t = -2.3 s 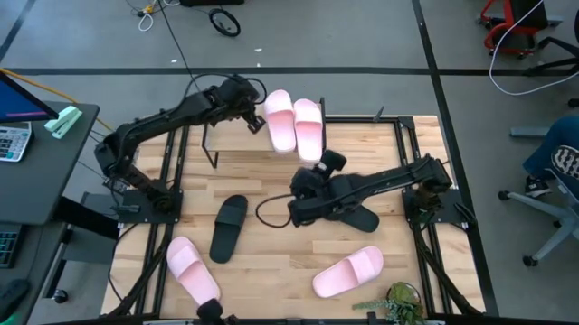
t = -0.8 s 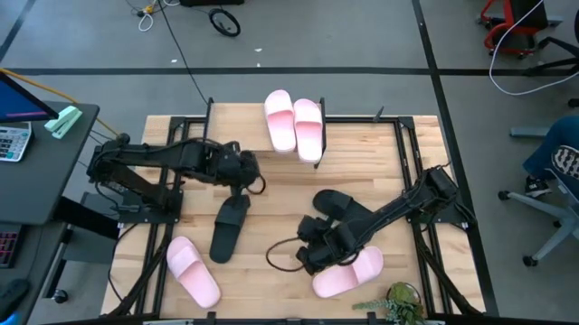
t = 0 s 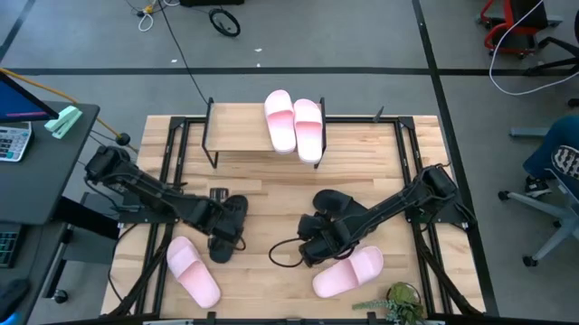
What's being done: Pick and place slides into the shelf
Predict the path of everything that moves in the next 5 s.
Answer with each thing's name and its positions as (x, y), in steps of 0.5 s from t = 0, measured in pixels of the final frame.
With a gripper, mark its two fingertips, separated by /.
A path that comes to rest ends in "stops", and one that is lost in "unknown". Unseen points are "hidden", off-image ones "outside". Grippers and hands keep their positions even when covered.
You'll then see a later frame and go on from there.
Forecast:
black slide: (229, 228) (230, 225) (231, 222) (235, 225) (239, 198) (239, 161) (236, 131) (229, 121) (225, 120) stops
robot's left gripper: (228, 216)/(228, 221) (235, 218)/(234, 230) (229, 214)/(229, 224) (234, 214)/(234, 215) (244, 191)/(245, 192) (232, 135)/(232, 135) (237, 114)/(237, 114) (226, 105)/(226, 106) (220, 104)/(221, 107) (211, 102)/(212, 108) (216, 101)/(216, 110)

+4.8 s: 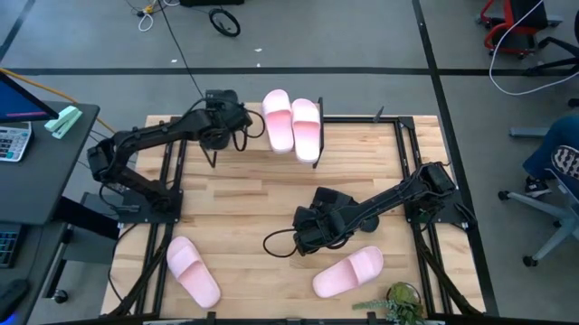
black slide: (346, 210) (346, 210) (346, 210) (343, 210) (339, 213) (324, 221) (296, 207) (280, 170) (264, 133) (255, 111) (256, 112)
robot's left gripper: (217, 105)/(217, 113) (219, 110)/(223, 120) (246, 150)/(250, 159) (247, 160)/(249, 167) (247, 160)/(249, 167) (248, 170)/(250, 175) (242, 210)/(243, 212) (234, 226)/(234, 227) (229, 224)/(229, 225) (221, 210)/(221, 211) (224, 199)/(225, 204)
robot's right gripper: (306, 209)/(307, 208) (317, 223)/(317, 221) (348, 224)/(348, 222) (344, 205)/(342, 200) (335, 201)/(334, 197) (318, 222)/(318, 221) (292, 184)/(292, 183) (257, 126)/(257, 125) (256, 102)/(257, 101) (263, 96)/(264, 96) (261, 99)/(266, 95)

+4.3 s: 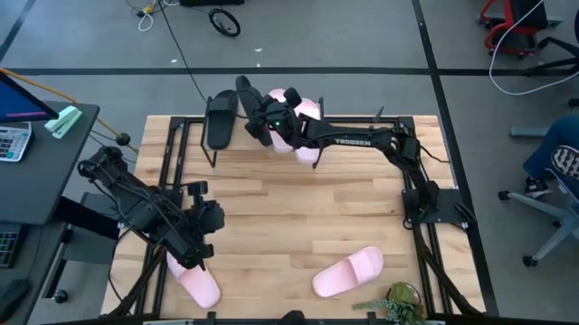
black slide: (254, 111) (255, 112) (257, 113) (258, 114) (257, 119) (256, 121) (257, 122) (258, 122) (259, 123) stops
robot's left gripper: (223, 216)/(223, 217) (223, 204)/(223, 206) (228, 175)/(231, 183) (206, 114)/(212, 120) (208, 91)/(214, 96) (225, 101)/(225, 102) (235, 100)/(235, 100) (243, 97)/(243, 98) (248, 107)/(248, 107) (250, 101)/(250, 101) (237, 116)/(237, 116)
robot's right gripper: (263, 97)/(263, 96) (263, 98)/(266, 95) (259, 100)/(266, 95) (259, 101)/(266, 96) (260, 104)/(266, 99) (263, 118)/(265, 115) (258, 129)/(258, 128) (255, 132)/(255, 132) (258, 128)/(258, 128) (260, 126)/(260, 126) (280, 137)/(281, 137)

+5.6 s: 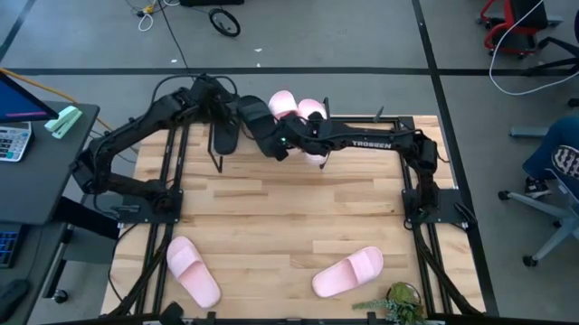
robot's left gripper: (232, 110)/(232, 110) (236, 107)/(236, 107) (244, 101)/(244, 101) (234, 94)/(235, 94) (240, 95)/(240, 96) (238, 95)/(239, 96) (241, 97)/(241, 97) (249, 98)/(249, 99) (258, 101)/(258, 101) (258, 103)/(258, 103) (260, 109)/(260, 109)
robot's right gripper: (290, 130)/(290, 130) (284, 136)/(284, 136) (272, 137)/(272, 137) (269, 146)/(270, 146) (269, 138)/(269, 138) (272, 128)/(272, 128) (265, 125)/(265, 125) (267, 123)/(267, 123) (261, 132)/(261, 132) (281, 121)/(281, 121) (295, 133)/(295, 133)

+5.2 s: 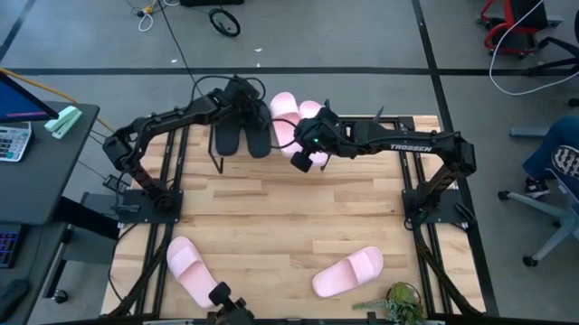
pink slide: (193, 272) (193, 272) (193, 272) (193, 272) (193, 272) (192, 272) (190, 275) (188, 279) (188, 279) (191, 275) (206, 270)
robot's left gripper: (260, 111)/(260, 111) (256, 108)/(257, 109) (245, 106)/(245, 107) (229, 185)/(229, 185) (234, 244)/(235, 245) (206, 255)/(206, 256) (196, 261)/(198, 264) (199, 248)/(206, 259) (184, 270)/(192, 280) (186, 261)/(193, 267) (188, 258)/(189, 259)
robot's right gripper: (298, 135)/(298, 135) (298, 134)/(298, 134) (297, 143)/(297, 143) (319, 222)/(319, 222) (317, 216)/(317, 216) (318, 219)/(318, 219) (316, 215)/(316, 214) (315, 204)/(315, 204) (315, 206)/(315, 205) (322, 210)/(322, 210) (322, 211)/(322, 211)

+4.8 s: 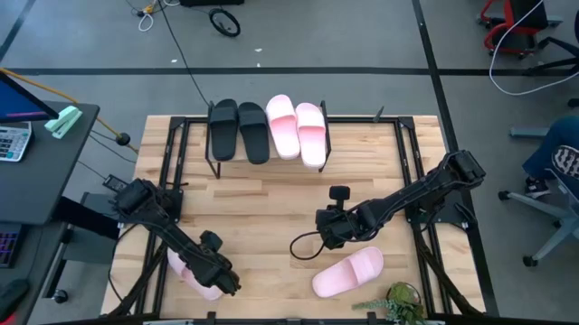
pink slide: (194, 269) (224, 272) (249, 220) (241, 188) (237, 183) (237, 183) (236, 182) (234, 178) (238, 161) (242, 150) (242, 150)
robot's left gripper: (186, 256)/(188, 259) (226, 258)/(227, 258) (255, 215)/(255, 216) (235, 174)/(236, 175) (241, 172)/(243, 177) (250, 194)/(256, 200) (243, 223)/(244, 223) (234, 205)/(235, 205) (244, 185)/(245, 185) (254, 188)/(254, 188) (263, 200)/(264, 201)
robot's right gripper: (322, 211)/(322, 211) (321, 208)/(321, 208) (320, 205)/(320, 204) (320, 203)/(320, 203) (320, 203)/(320, 202) (320, 203)/(320, 202) (321, 202)/(321, 202) (321, 200)/(321, 199) (321, 195)/(321, 195) (324, 219)/(324, 219) (352, 296)/(352, 296)

